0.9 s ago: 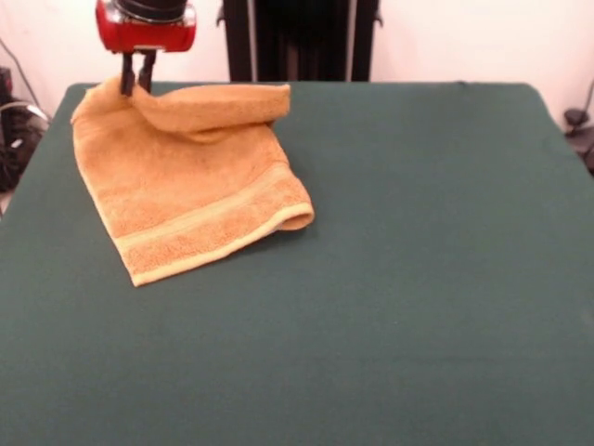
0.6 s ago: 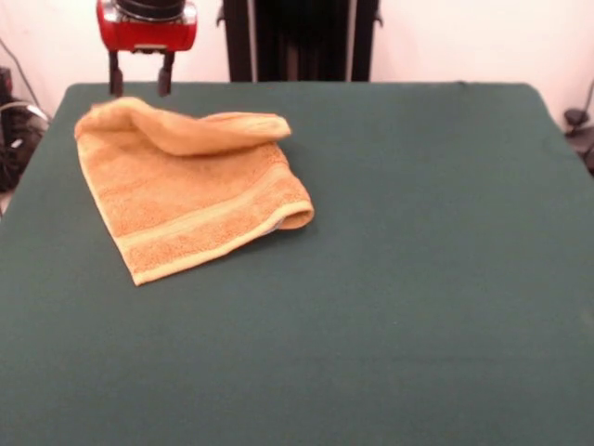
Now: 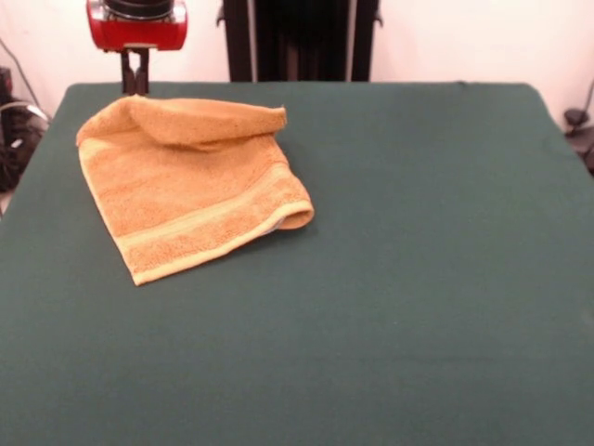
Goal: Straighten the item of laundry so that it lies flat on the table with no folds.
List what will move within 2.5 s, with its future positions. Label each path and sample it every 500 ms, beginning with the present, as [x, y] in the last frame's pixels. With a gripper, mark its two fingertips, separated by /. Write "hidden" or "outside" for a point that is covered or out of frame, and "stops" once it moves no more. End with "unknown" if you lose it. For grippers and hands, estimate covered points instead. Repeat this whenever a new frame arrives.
gripper: [143, 94]/[143, 94] [144, 94]/[144, 94] [164, 95]/[129, 95] [185, 79]/[149, 78] [257, 50]/[218, 50] [344, 69]/[307, 72]

